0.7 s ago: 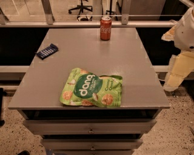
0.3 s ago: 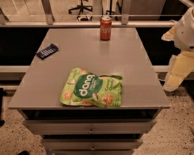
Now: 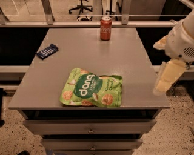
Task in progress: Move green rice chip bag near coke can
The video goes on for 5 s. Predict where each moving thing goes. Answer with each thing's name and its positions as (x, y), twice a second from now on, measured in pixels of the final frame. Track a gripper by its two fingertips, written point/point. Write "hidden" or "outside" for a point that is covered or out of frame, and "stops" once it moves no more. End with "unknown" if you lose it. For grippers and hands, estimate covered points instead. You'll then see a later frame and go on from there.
green rice chip bag: (92, 89) (92, 89) (92, 89) (91, 89) (90, 87) (109, 77) (114, 74) (126, 65) (141, 51) (154, 36) (149, 31)
robot gripper with yellow fingers: (157, 93)/(154, 46) (133, 101)/(133, 59) (115, 105)/(117, 68) (103, 103)/(107, 74) (100, 97)/(102, 78) (117, 81)/(119, 70) (121, 77)/(122, 70) (133, 68)/(134, 61) (147, 54)/(148, 48) (157, 40)/(158, 35) (151, 34)/(152, 29)

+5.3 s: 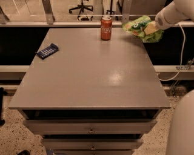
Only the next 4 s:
green rice chip bag: (143, 29) (135, 28) (129, 27) (124, 27) (121, 28) (120, 29) (120, 30) (120, 31) (120, 32)
robot gripper with yellow fingers: (145, 32)/(145, 27) (136, 30)/(137, 25) (129, 29)/(130, 24) (123, 29)/(124, 24) (120, 29)/(120, 25) (118, 31)/(119, 26) (116, 33)/(118, 26) (115, 35)/(117, 25) (113, 37)/(117, 24)

